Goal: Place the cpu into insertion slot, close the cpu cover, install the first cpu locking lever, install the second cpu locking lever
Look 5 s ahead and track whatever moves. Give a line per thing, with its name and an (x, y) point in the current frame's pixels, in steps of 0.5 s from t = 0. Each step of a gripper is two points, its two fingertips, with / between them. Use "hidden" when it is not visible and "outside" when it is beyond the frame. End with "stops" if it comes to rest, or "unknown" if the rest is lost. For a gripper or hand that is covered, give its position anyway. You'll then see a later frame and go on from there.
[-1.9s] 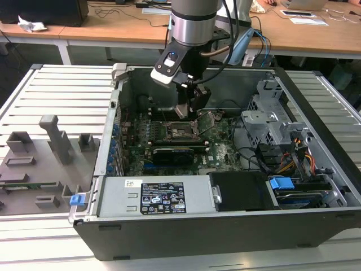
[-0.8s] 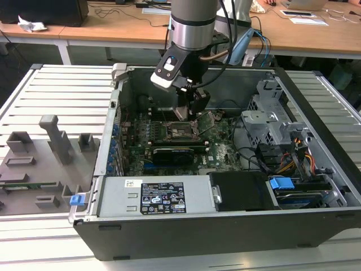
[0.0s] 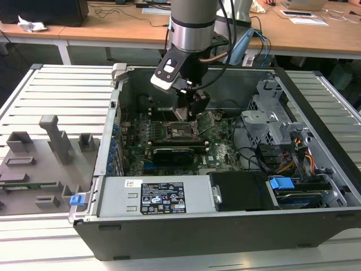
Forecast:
silver CPU chip: (183, 114) (183, 115) (182, 116) (182, 117) (183, 118) (183, 118) (183, 119) (183, 120) stops
gripper: (190, 121)/(182, 109) (190, 122)/(182, 110) (189, 124)/(183, 112) (189, 125)/(184, 113) (188, 126)/(185, 114) (188, 126)/(185, 114) (187, 127)/(186, 115) stops

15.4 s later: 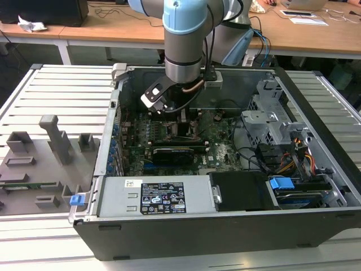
gripper: (182, 137)/(181, 125) (182, 137)/(181, 126) (182, 138)/(181, 125) (182, 137)/(181, 124) (182, 137)/(181, 123) (182, 135)/(181, 125) (181, 131)/(181, 128) (181, 129)/(181, 129) stops

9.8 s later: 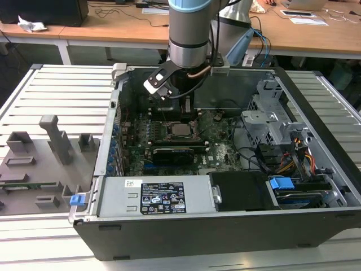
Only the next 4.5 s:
gripper: (185, 122)/(185, 122) (185, 120)/(185, 120) (185, 119)/(185, 119) (185, 117)/(185, 117) (186, 115)/(186, 115) (186, 117)/(186, 116) (187, 117)/(187, 117) (189, 116)/(189, 116) (191, 114)/(191, 114) (201, 114)/(201, 114)

